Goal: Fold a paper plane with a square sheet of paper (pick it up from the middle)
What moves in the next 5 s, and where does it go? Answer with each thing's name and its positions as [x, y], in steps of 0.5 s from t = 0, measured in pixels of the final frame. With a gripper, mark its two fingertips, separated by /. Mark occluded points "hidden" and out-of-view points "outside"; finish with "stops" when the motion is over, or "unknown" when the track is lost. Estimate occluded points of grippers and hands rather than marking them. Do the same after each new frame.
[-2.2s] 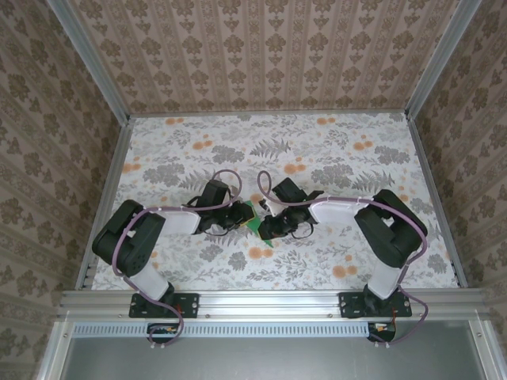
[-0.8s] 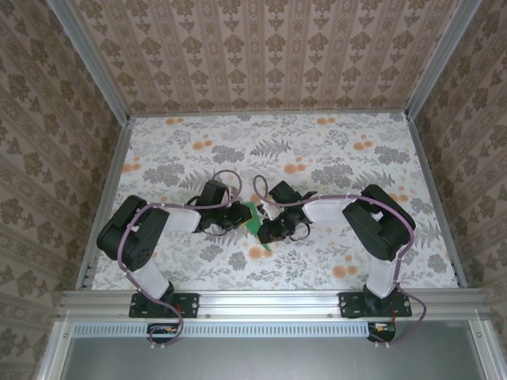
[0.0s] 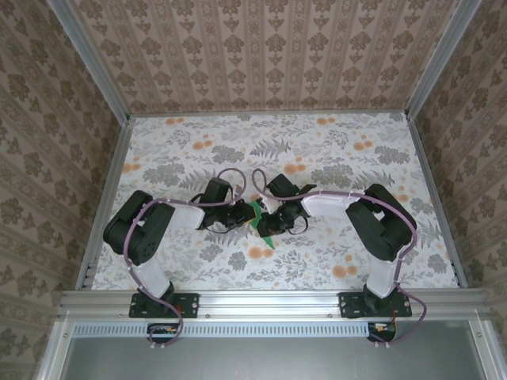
green folded paper plane: [258, 221] [259, 220] [260, 219] [261, 218] [261, 217] [261, 216] [259, 214] [258, 212] stops
robot's left gripper: [254, 218]/[256, 216] [253, 218]/[255, 216] [253, 216]/[255, 215] [253, 212]/[255, 210] [253, 210]/[256, 209] [245, 203]/[248, 201] [239, 191]/[243, 190] [253, 204]/[254, 204] stops
robot's right gripper: [259, 236]/[262, 235] [266, 245]/[269, 245] [272, 243]/[274, 243] [266, 237]/[270, 237] [262, 226]/[265, 226] [262, 226]/[265, 226] [260, 225]/[263, 225] [258, 219]/[260, 219] [263, 226]/[266, 226] [268, 234]/[270, 234] [274, 240]/[275, 240]

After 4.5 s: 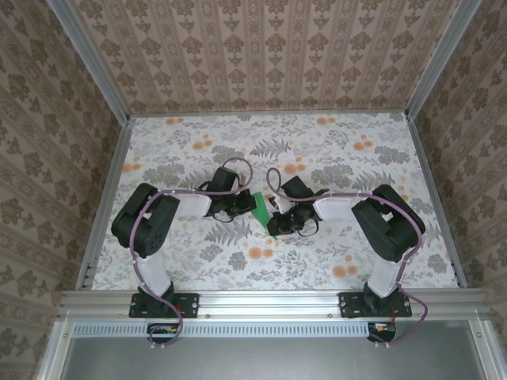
green folded paper plane: [261, 210] [262, 210] [263, 211] [263, 212] [263, 212] [262, 213] [272, 202] [279, 200] [278, 209] stops
robot's left gripper: [254, 206]/[254, 206] [255, 207]/[255, 207] [255, 207]/[255, 207] [255, 200]/[262, 198] [246, 199]/[263, 197] [251, 208]/[260, 206] [260, 204]/[260, 204] [268, 199]/[269, 199] [267, 210]/[268, 210] stops
robot's right gripper: [268, 234]/[270, 234] [274, 240]/[275, 240] [278, 245]/[280, 244] [279, 220]/[291, 219] [290, 203]/[310, 204] [293, 202]/[313, 204] [296, 201]/[316, 203] [301, 197]/[317, 201] [281, 210]/[289, 210] [275, 210]/[286, 211] [272, 217]/[285, 217]

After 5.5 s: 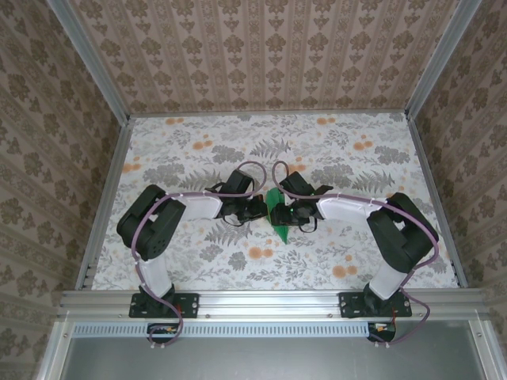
green folded paper plane: [278, 211] [280, 212] [281, 213] [282, 212] [286, 210] [289, 209] [285, 191] [283, 181] stops
robot's left gripper: [266, 214]/[266, 213] [257, 210]/[264, 207] [240, 210]/[252, 204] [230, 213]/[248, 205] [220, 215]/[244, 206] [218, 216]/[243, 207] [215, 215]/[239, 206] [212, 215]/[237, 205] [194, 191]/[219, 181] [141, 188]/[169, 177] [140, 195]/[168, 187]
robot's right gripper: [274, 221]/[284, 221] [281, 222]/[287, 222] [281, 221]/[288, 221] [292, 218]/[293, 218] [294, 218]/[298, 218] [292, 214]/[295, 214] [286, 191]/[287, 191] [283, 187]/[286, 187] [277, 163]/[296, 164] [341, 158]/[371, 165] [359, 178]/[387, 186]

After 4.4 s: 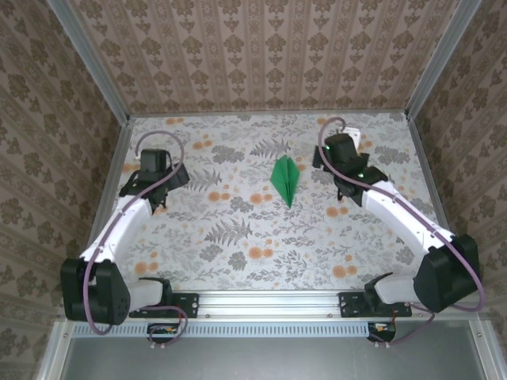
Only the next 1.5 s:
robot's left gripper: [151, 183]/[179, 172] [136, 196]/[163, 187] [145, 187]/[173, 183] [153, 183]/[179, 181]
robot's right gripper: [323, 151]/[353, 157] [362, 179]/[390, 188] [349, 170]/[377, 175] [341, 172]/[368, 174]

